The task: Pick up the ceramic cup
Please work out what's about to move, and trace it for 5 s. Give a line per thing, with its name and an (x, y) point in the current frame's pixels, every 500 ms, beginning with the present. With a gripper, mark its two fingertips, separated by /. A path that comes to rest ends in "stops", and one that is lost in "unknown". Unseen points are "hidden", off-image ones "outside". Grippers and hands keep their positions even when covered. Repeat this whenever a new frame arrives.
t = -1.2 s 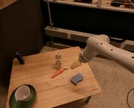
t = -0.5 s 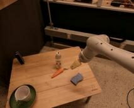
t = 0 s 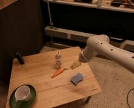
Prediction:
robot's right gripper: (72, 67)/(83, 60) (72, 67)/(83, 60) (72, 67)/(83, 60) (64, 70)/(75, 61) (46, 82)/(60, 69) (21, 93)/(36, 75) (7, 90)/(22, 73) (13, 84)/(26, 69) (23, 89)/(33, 74) (19, 94)/(29, 79) (23, 93)/(31, 80)

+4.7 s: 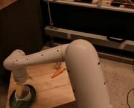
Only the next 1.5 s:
white cup: (23, 93) (23, 94) (22, 96) (21, 95)
robot's right gripper: (19, 95)/(30, 80) (24, 91)/(31, 81) (24, 92)/(25, 91) (24, 89)/(25, 88)

